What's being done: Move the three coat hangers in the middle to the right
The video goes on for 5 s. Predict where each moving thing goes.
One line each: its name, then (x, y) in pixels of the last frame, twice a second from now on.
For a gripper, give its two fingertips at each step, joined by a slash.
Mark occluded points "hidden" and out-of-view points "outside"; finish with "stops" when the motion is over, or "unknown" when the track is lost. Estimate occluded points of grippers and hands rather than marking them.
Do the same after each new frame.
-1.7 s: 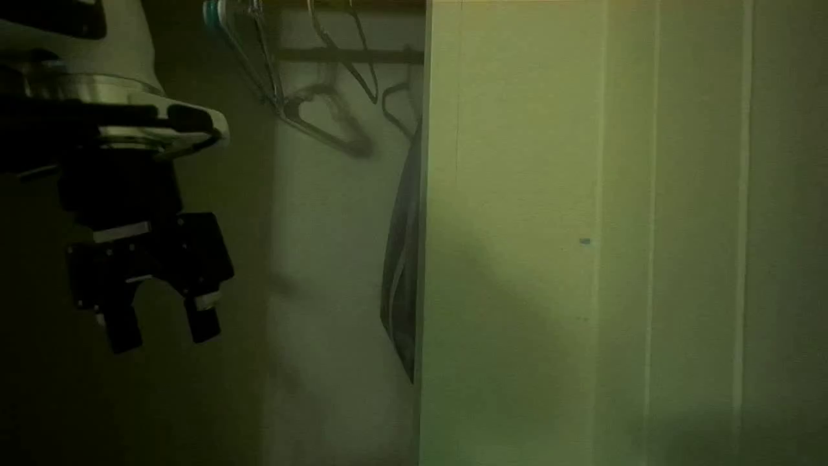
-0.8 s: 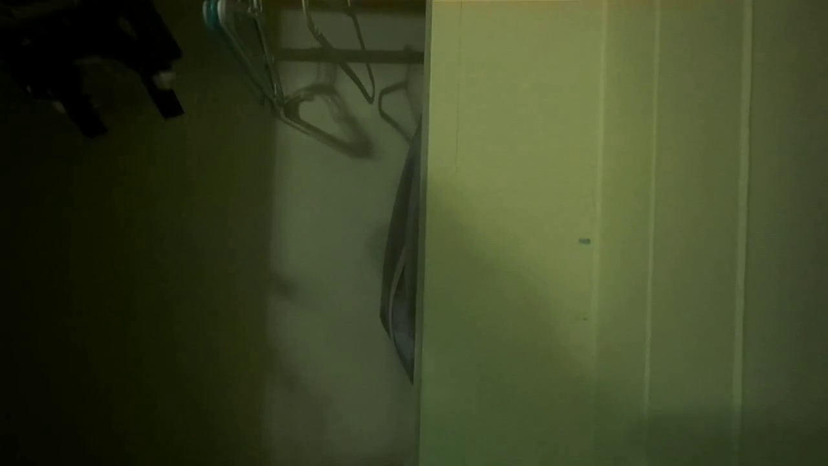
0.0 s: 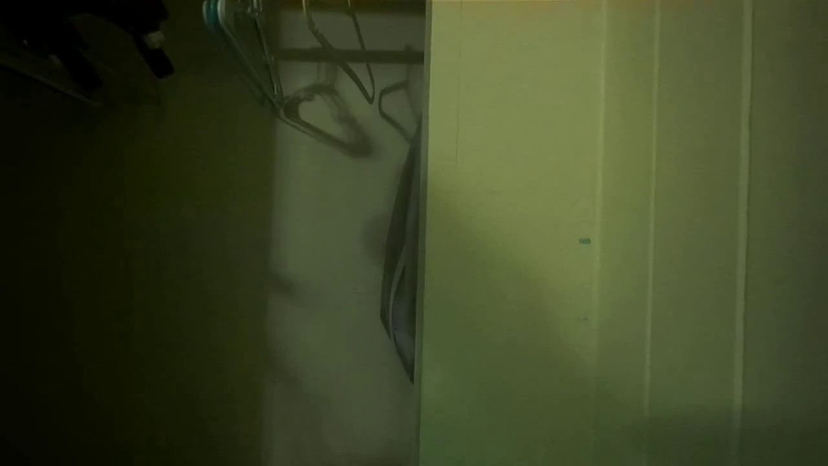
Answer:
white plastic hanger: (263, 39) (263, 39) (263, 39) (263, 39) (263, 39) (263, 39) (263, 39) (264, 38) (266, 37) (269, 36) (309, 35)
black two-finger gripper: (93, 89)/(166, 75) outside outside outside outside outside outside outside outside outside (268, 4)/(282, 5)

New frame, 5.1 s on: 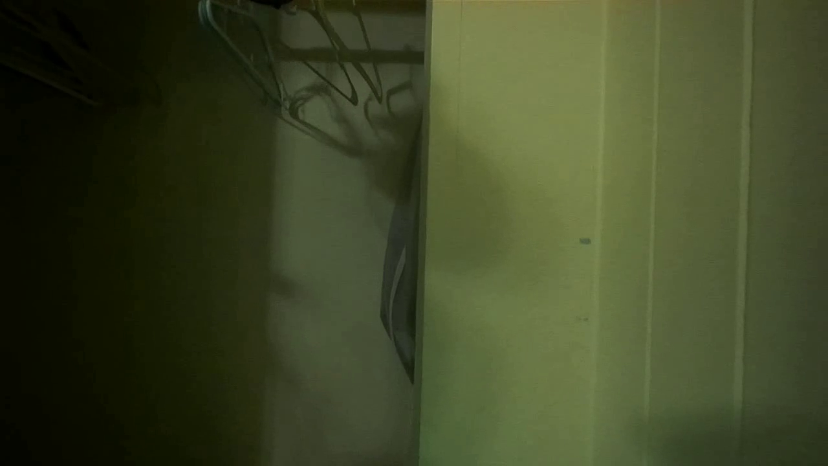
white plastic hanger: (314, 35) (340, 35) (350, 36) (358, 37) (357, 36) (356, 35) (359, 35) (360, 36) (364, 36) (375, 35) (361, 36)
white plastic hanger: (247, 38) (248, 38) (248, 38) (248, 38) (248, 38) (248, 38) (252, 37) (283, 37) (318, 36) (362, 36) (356, 39)
cream plastic hanger: (352, 34) (359, 34) (361, 35) (362, 36) (363, 36) (364, 35) (365, 35) (366, 36) (368, 36) (383, 35) (367, 36)
black two-finger gripper: (268, 4)/(282, 5) (297, 1)/(311, 3) outside outside outside outside (225, 8)/(242, 11) (245, 10)/(258, 12) (271, 12)/(283, 13) (312, 12)/(322, 14) outside

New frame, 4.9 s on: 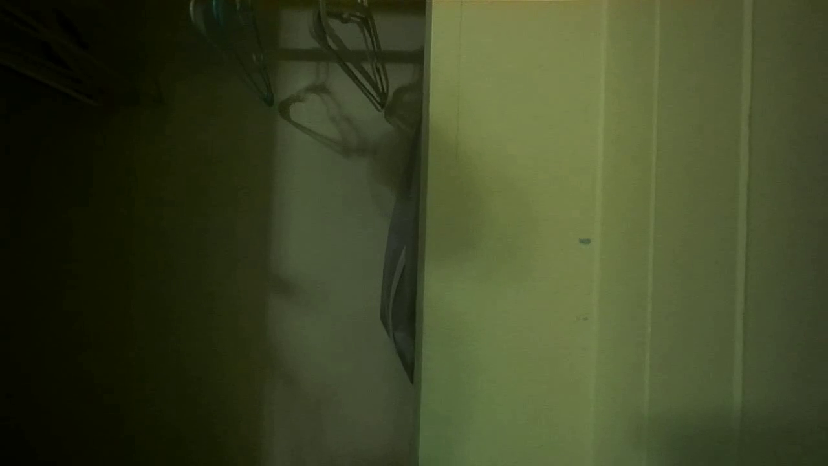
white plastic hanger: (358, 36) (379, 37) (382, 38) (384, 38) (386, 38) (379, 38) (373, 39) (378, 38) (384, 38) stops
white plastic hanger: (353, 39) (375, 40) (378, 40) (380, 39) (382, 39) (376, 39) (370, 40) (375, 40) (381, 39) stops
teal plastic hanger: (242, 38) (242, 38) (242, 38) (243, 38) (243, 38) (281, 36) (318, 35) (339, 36) (359, 38) (378, 39) (377, 39)
cream plastic hanger: (365, 36) (383, 37) (386, 37) (388, 37) (389, 36) (383, 37) (376, 38) (382, 37) (388, 37) stops
black two-finger gripper: outside outside outside outside (221, 14)/(243, 16) (252, 12)/(269, 13) (282, 9)/(295, 10) outside outside outside outside

